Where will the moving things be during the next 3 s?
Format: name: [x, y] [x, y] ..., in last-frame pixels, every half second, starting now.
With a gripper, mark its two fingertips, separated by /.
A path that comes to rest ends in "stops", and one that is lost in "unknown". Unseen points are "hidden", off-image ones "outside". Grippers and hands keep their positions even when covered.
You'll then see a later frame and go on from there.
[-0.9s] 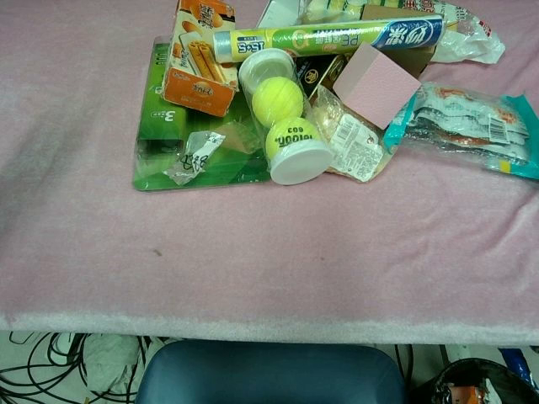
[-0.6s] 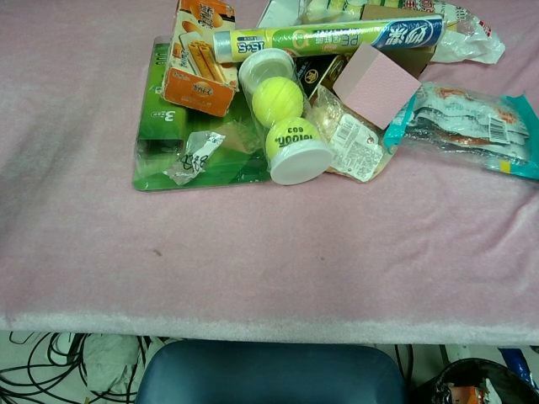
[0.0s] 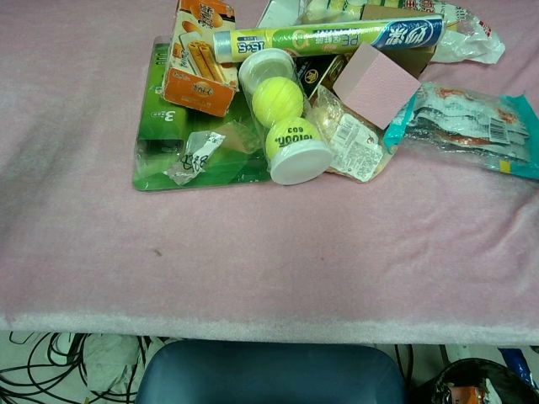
pink foam block: [376, 85] [376, 85] [376, 85] [375, 84] [379, 69] [437, 33] hidden
robot gripper: outside [504, 13]/[511, 146] [398, 22]/[395, 135] [377, 18]/[368, 121] [366, 20]/[353, 93] [424, 10]/[415, 45] outside

